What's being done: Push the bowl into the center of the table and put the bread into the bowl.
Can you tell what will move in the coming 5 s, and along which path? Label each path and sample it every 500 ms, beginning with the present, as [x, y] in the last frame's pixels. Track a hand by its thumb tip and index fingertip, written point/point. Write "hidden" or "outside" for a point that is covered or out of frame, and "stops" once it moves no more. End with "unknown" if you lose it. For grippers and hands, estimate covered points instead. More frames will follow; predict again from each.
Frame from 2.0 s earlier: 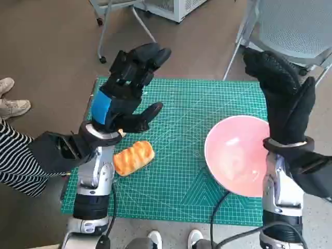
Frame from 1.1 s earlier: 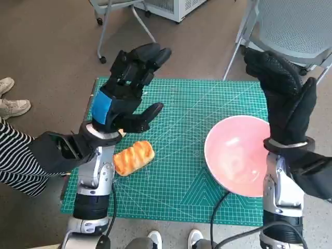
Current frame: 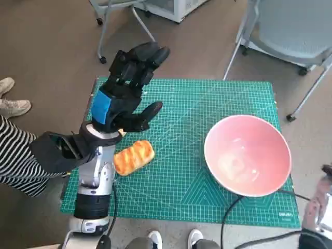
pink bowl: [247, 156] [247, 156] [247, 156] [243, 152] [229, 142] [218, 134] [205, 132] [197, 134] stops
hand on the left: [160, 104]/[168, 50] [162, 106]/[169, 53] [159, 105]/[167, 52] [154, 105]/[160, 51] [149, 107]/[153, 51] [145, 107]/[145, 53] [145, 107]/[144, 53] [145, 109]/[143, 55] [146, 109]/[144, 56] [148, 110]/[148, 57] [145, 108]/[149, 54]
hand on the right: outside outside [331, 153]/[319, 134] [321, 141]/[298, 125] [307, 128]/[283, 112] [292, 116]/[269, 102] [276, 108]/[252, 96] [262, 102]/[238, 94] [269, 96]/[243, 88] [304, 80]/[263, 62] [305, 78]/[254, 56]

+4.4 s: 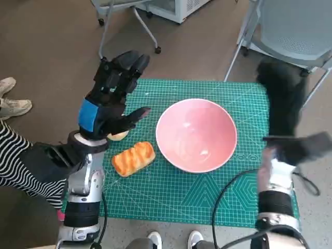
hand on the left: [149, 110]/[147, 58] [145, 109]/[149, 54] [142, 107]/[151, 51] [125, 121]/[144, 66] [101, 155]/[132, 105] [101, 180]/[134, 132] [121, 181]/[143, 134] [132, 174]/[144, 129] [134, 171]/[145, 134] [136, 168]/[146, 138] [133, 167]/[147, 141]
hand on the right: [303, 80]/[265, 63] [305, 79]/[256, 57] [306, 77]/[247, 51] [306, 76]/[243, 48] [305, 75]/[243, 49] [306, 73]/[242, 47] [310, 73]/[244, 47] [314, 75]/[247, 47] [315, 76]/[248, 48] [316, 77]/[248, 50] [317, 79]/[249, 51]

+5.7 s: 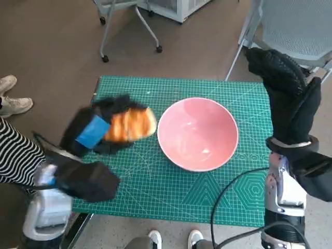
long striped bread: [128, 125] [158, 103] [198, 115] [198, 134] [196, 140] [194, 142] [191, 144] stops
hand on the left: [131, 144]/[146, 108] [158, 125]/[179, 85] [191, 135]/[223, 101] [191, 144]/[220, 113] [167, 138]/[193, 101] [137, 128]/[159, 82] [107, 118]/[125, 64] [97, 127]/[122, 79] [103, 135]/[130, 92] [110, 138]/[133, 101] [112, 138]/[132, 108]
hand on the right: [317, 79]/[249, 52] [318, 79]/[250, 52] [320, 80]/[251, 53] [326, 84]/[258, 56] [326, 85]/[258, 57] [324, 86]/[257, 58] [322, 87]/[256, 59] [320, 85]/[255, 59] [320, 86]/[255, 59] [324, 87]/[257, 60] [326, 89]/[259, 61]

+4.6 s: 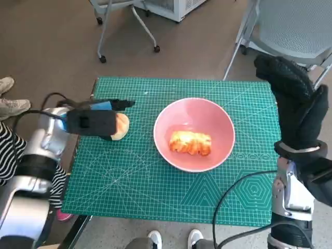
long striped bread: [190, 142] [190, 142] [190, 142] [190, 142] [190, 142] [190, 142] [190, 142] [191, 141] [192, 137] stops
round bread bun: [116, 126] [116, 126] [115, 126] [124, 109] [146, 91] [190, 111] [199, 128] [200, 131] [208, 124] [205, 119] [203, 117]
hand on the left: [112, 139]/[134, 103] [113, 138]/[131, 110] [114, 136]/[129, 116] [120, 121]/[139, 100] [138, 104]/[165, 79] [178, 121]/[213, 102] [187, 139]/[221, 122] [185, 142]/[224, 115] [182, 135]/[218, 94] [172, 106]/[189, 43] [159, 97]/[169, 26]
hand on the right: [324, 87]/[257, 60] [326, 90]/[259, 61] [328, 92]/[260, 63] [329, 93]/[261, 63] [327, 93]/[260, 63] [322, 94]/[256, 66] [325, 93]/[257, 65] [329, 92]/[260, 63] [329, 90]/[260, 62] [329, 80]/[257, 53] [323, 73]/[251, 46]

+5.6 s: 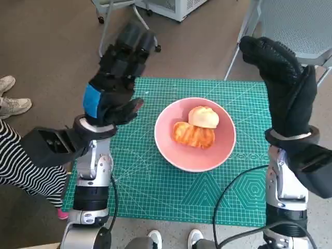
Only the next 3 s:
hand on the left: [142, 102]/[151, 34] [146, 107]/[157, 38] [150, 111]/[162, 42] [154, 115]/[167, 46] [157, 115]/[171, 46] [157, 111]/[173, 44] [157, 109]/[174, 43]
hand on the right: [311, 68]/[243, 41] [313, 71]/[246, 44] [314, 75]/[248, 47] [316, 78]/[251, 49] [321, 81]/[255, 50] [319, 83]/[254, 52] [317, 84]/[254, 53]

